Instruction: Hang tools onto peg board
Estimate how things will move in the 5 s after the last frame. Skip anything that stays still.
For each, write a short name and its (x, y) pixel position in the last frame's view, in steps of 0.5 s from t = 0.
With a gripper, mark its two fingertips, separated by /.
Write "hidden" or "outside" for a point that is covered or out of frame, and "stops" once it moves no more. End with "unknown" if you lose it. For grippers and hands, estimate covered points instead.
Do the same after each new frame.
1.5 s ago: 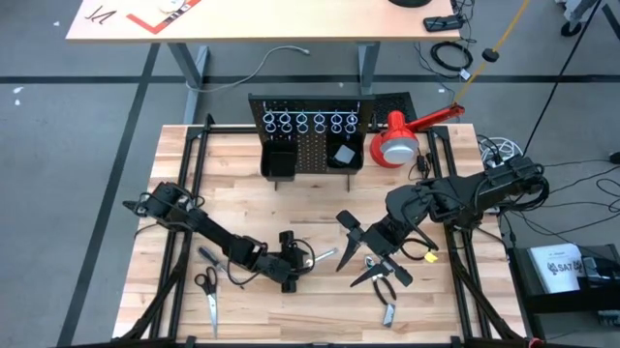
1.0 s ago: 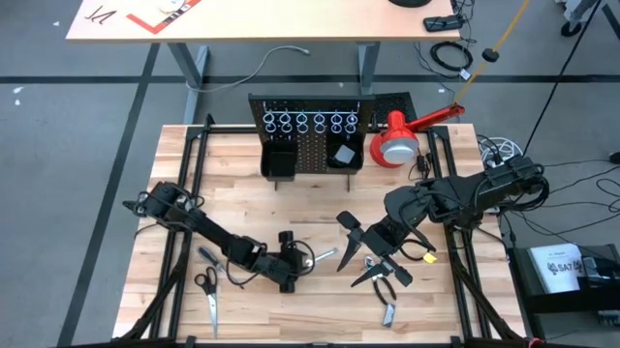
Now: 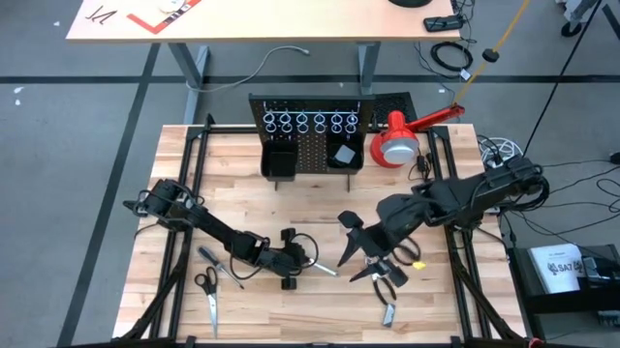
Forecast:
robot's right gripper: (348, 283)/(338, 268) (338, 285)/(336, 278) (333, 289)/(333, 279) (335, 282)/(336, 272) (335, 276)/(336, 266) (335, 274)/(336, 266) (335, 270)/(335, 269) (333, 270)/(333, 269) (340, 275)/(340, 271) (340, 279)/(340, 267) (336, 273)/(336, 269)

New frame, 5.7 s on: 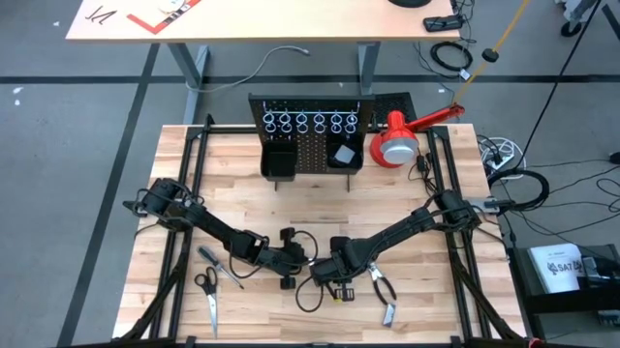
robot's left gripper: (307, 260)/(307, 261) (309, 259)/(309, 260) (309, 259)/(309, 260) (308, 259)/(308, 260) (308, 259)/(308, 260) (308, 260)/(308, 261) (308, 262)/(308, 270) (310, 264)/(309, 275) (313, 264)/(311, 275) (312, 264)/(309, 274) (316, 262)/(314, 270)
robot's right gripper: (336, 273)/(336, 270) (334, 268)/(334, 268) (339, 263)/(339, 257) (340, 269)/(340, 260) (341, 267)/(341, 267) stops

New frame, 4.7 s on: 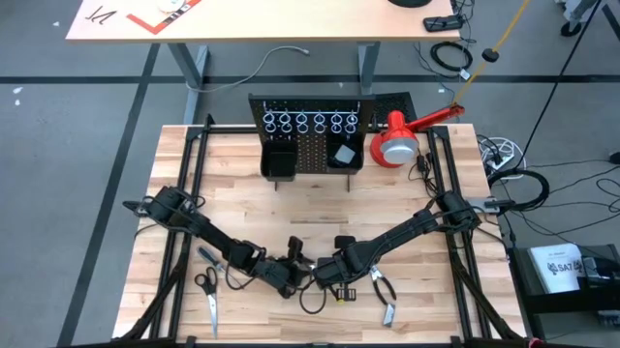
silver wrench: (316, 266) (316, 266) (316, 266) (316, 266) (315, 265) (315, 265) hidden hidden hidden hidden (314, 236)
robot's left gripper: (315, 262)/(312, 272) (314, 265)/(312, 269) (314, 260)/(310, 270) (313, 259)/(311, 267) (313, 260)/(311, 265) (312, 261)/(312, 261) (313, 261)/(313, 262) (317, 263)/(317, 263) (320, 262)/(320, 263) (318, 254)/(318, 255) (306, 239)/(305, 240)
robot's right gripper: (341, 271)/(341, 271) (340, 271)/(340, 271) (341, 271)/(341, 271) (340, 271)/(340, 271) (340, 271)/(340, 271) (340, 271)/(340, 271) (340, 270)/(340, 270) (332, 271)/(331, 263) (330, 271)/(330, 263) (322, 260)/(323, 252) (317, 240)/(318, 231)

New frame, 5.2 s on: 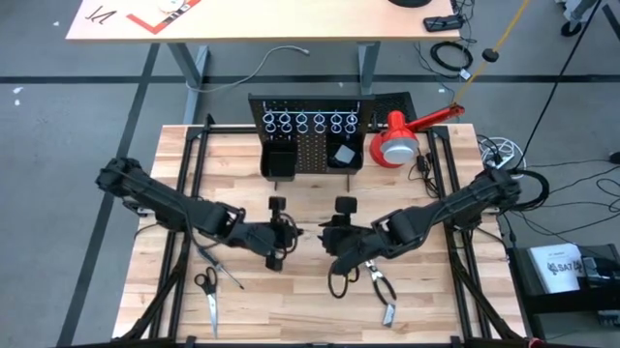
silver wrench: (314, 236) (312, 223) (307, 223) (303, 224) (300, 225) (292, 222) (288, 220) (288, 219) (287, 217) (277, 197) (267, 153)
robot's left gripper: (303, 229)/(303, 230) (302, 220)/(302, 220) (301, 220)/(301, 221) (300, 220)/(300, 221) (293, 204)/(293, 217) (262, 194)/(262, 209) (271, 208)/(270, 226) (280, 210)/(279, 220) (280, 215)/(280, 216) (267, 195)/(266, 197) (256, 146)/(257, 148)
robot's right gripper: (318, 235)/(319, 225) (311, 224)/(312, 214) (311, 224)/(311, 218) (309, 221)/(309, 221) (303, 222)/(303, 222) (285, 220)/(285, 220) (281, 218)/(281, 218) (281, 218)/(281, 218) (282, 218)/(282, 218) (285, 224)/(285, 217) (289, 227)/(290, 219)

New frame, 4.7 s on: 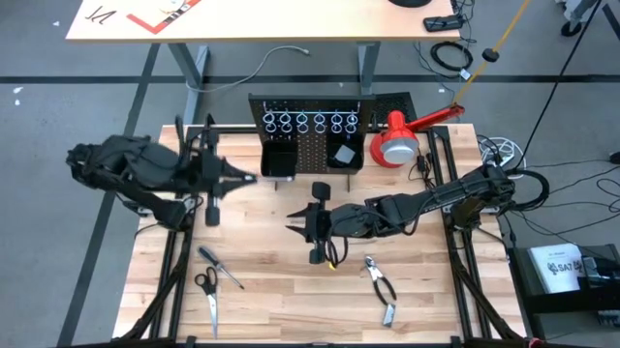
silver wrench: (268, 178) (266, 136) (258, 123) (260, 138) (263, 153) (270, 165) (281, 175) (273, 151) (253, 124) (250, 119) (252, 119)
robot's left gripper: (256, 173)/(256, 175) (258, 132)/(258, 134) (249, 121)/(250, 123) (242, 125)/(243, 127) (249, 149)/(250, 150) (268, 165)/(268, 167) (278, 173)/(279, 175) (268, 150)/(268, 151) (243, 118)/(244, 119) (240, 117)/(241, 118) (249, 119)/(249, 121)
robot's right gripper: (286, 226)/(287, 217) (292, 233)/(292, 225) (296, 239)/(296, 231) stops

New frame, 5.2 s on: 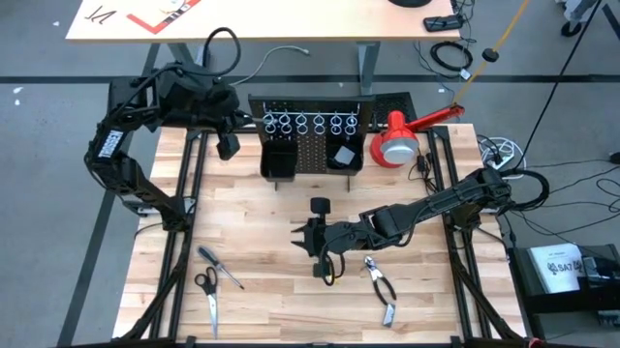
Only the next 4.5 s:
robot's right gripper: (291, 239)/(291, 231) (279, 183)/(282, 175) (276, 148)/(281, 138) (275, 146)/(279, 136) (274, 154)/(278, 144) (271, 156)/(275, 146) (267, 163)/(271, 152) stops

